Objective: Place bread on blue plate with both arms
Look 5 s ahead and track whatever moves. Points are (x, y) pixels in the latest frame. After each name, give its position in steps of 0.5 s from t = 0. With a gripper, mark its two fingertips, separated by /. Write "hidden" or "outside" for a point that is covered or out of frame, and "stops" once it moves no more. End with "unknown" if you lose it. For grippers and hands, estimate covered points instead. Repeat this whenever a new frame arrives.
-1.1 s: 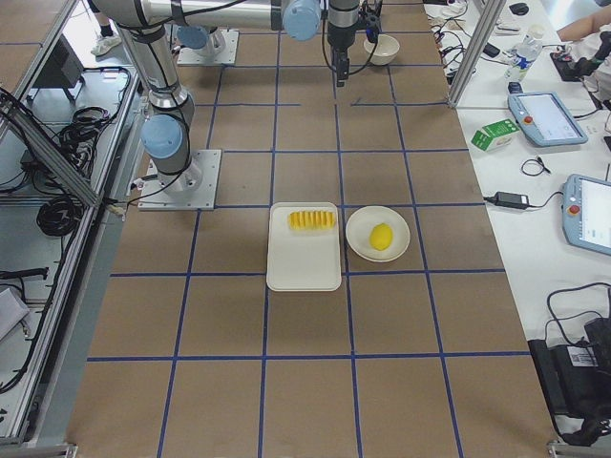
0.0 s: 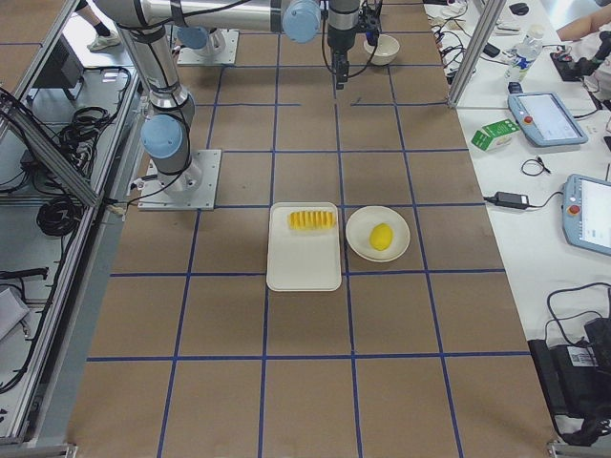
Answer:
yellow ridged bread: (312, 220) (312, 220) (312, 220) (312, 221) (312, 221) (312, 221) (308, 219) (309, 214) (315, 207) (321, 192) (327, 176)
right gripper: (340, 90)/(340, 84) (327, 138)/(328, 132) (318, 181)/(320, 175) (317, 209)/(318, 202) (317, 220)/(318, 211) (318, 232)/(318, 220) (314, 225)/(315, 216) (315, 218)/(315, 210) (319, 211)/(319, 203) (325, 196)/(326, 188) (331, 180)/(332, 173)

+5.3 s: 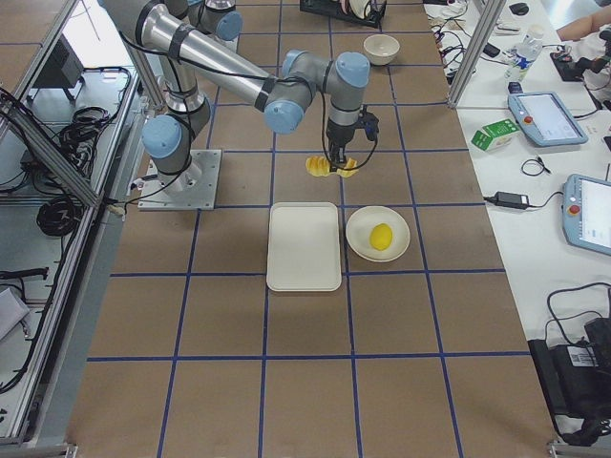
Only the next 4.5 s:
yellow ridged bread: (331, 166) (331, 158) (331, 150) (331, 143) (326, 126) (320, 109) (324, 100) (333, 94) (343, 93) (342, 95)
blue plate: hidden hidden hidden (351, 37) (348, 63) (345, 90) (343, 98) stops
right gripper: (335, 171)/(336, 163) (335, 163)/(336, 156) (335, 156)/(336, 148) (335, 148)/(336, 141) (329, 132)/(330, 124) (322, 114)/(323, 106) (326, 104)/(327, 97) (335, 98)/(335, 92) (343, 97)/(343, 90) (350, 95)/(349, 88)
left gripper: outside outside outside (331, 32)/(331, 37) (328, 58)/(328, 62) (325, 84)/(325, 89) outside outside outside outside

